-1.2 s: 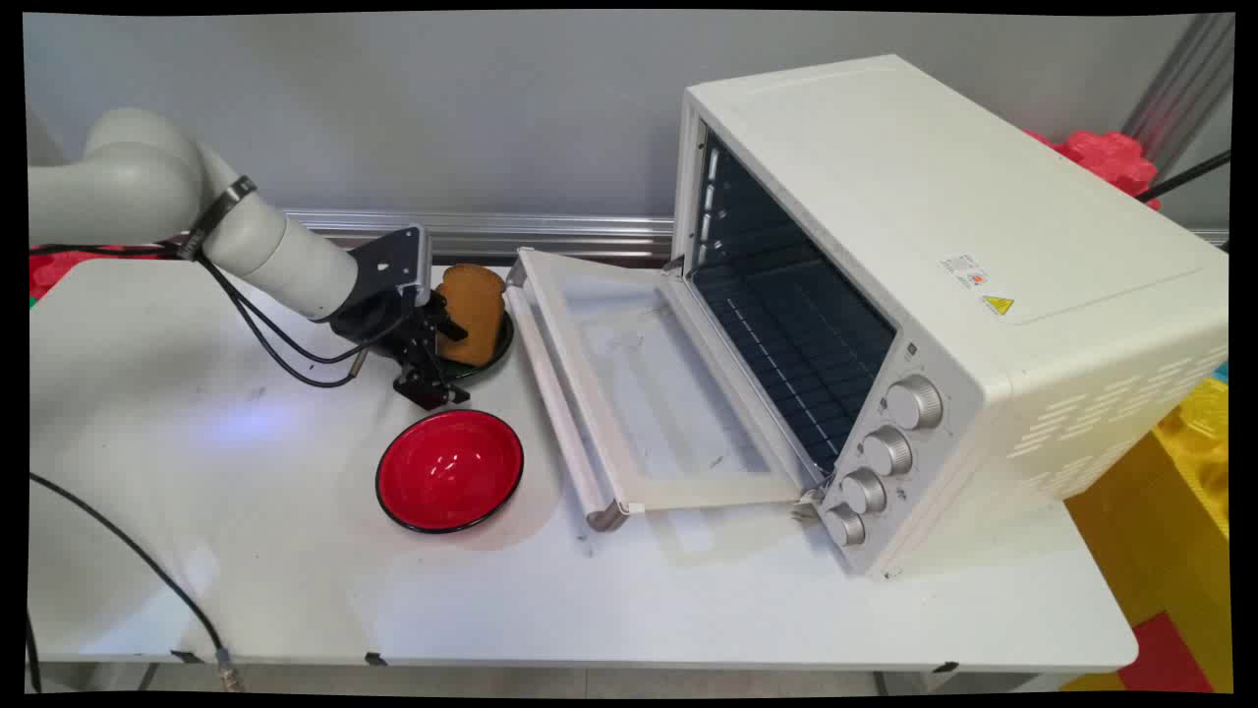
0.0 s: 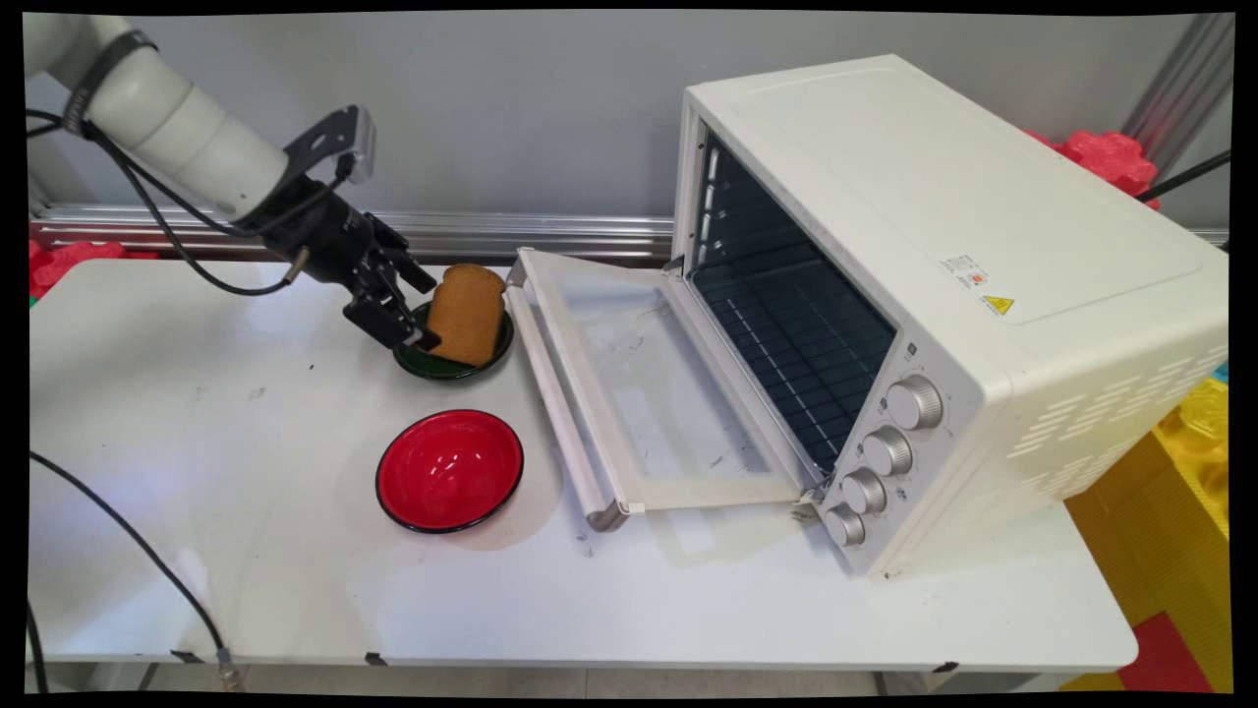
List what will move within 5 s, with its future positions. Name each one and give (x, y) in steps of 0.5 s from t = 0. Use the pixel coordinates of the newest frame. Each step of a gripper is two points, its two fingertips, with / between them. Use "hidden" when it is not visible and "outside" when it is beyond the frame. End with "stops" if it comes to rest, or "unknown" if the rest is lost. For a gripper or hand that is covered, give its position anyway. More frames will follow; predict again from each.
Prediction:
glass toaster oven door: (649, 380) (649, 380) (649, 380) (649, 380) (649, 380) (649, 380) (649, 380) (649, 380) (649, 379) (652, 372) (665, 355)
black robot gripper: (433, 342)/(433, 285) (431, 345)/(425, 290) (432, 347)/(424, 301) (437, 350)/(431, 321) (449, 353)/(447, 342) (479, 369)/(479, 360) (511, 391)/(512, 383) (531, 404)/(533, 396) (544, 406)/(545, 398) (554, 394)/(554, 386) (567, 362)/(567, 354)

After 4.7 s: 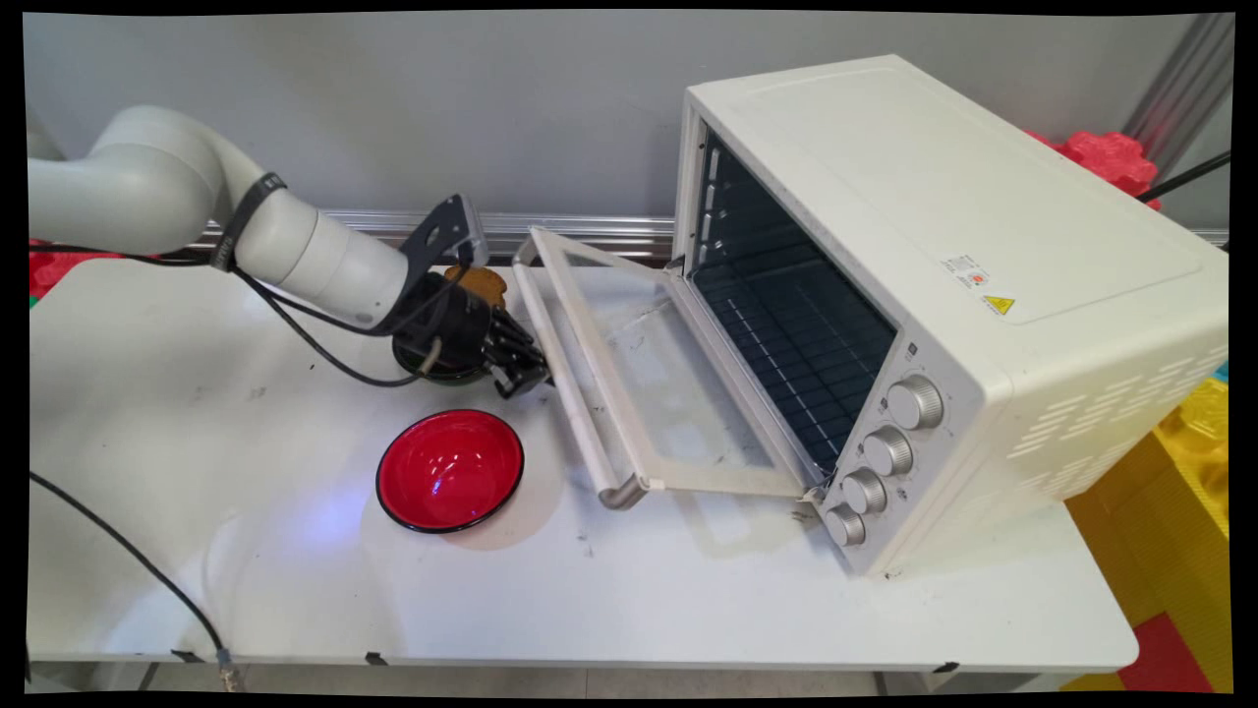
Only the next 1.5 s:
glass toaster oven door: (655, 368) (675, 346) (704, 325) (733, 307)
black robot gripper: (556, 385)/(556, 378) (578, 343)/(578, 335) (607, 299)/(608, 291) (633, 265)/(635, 258)

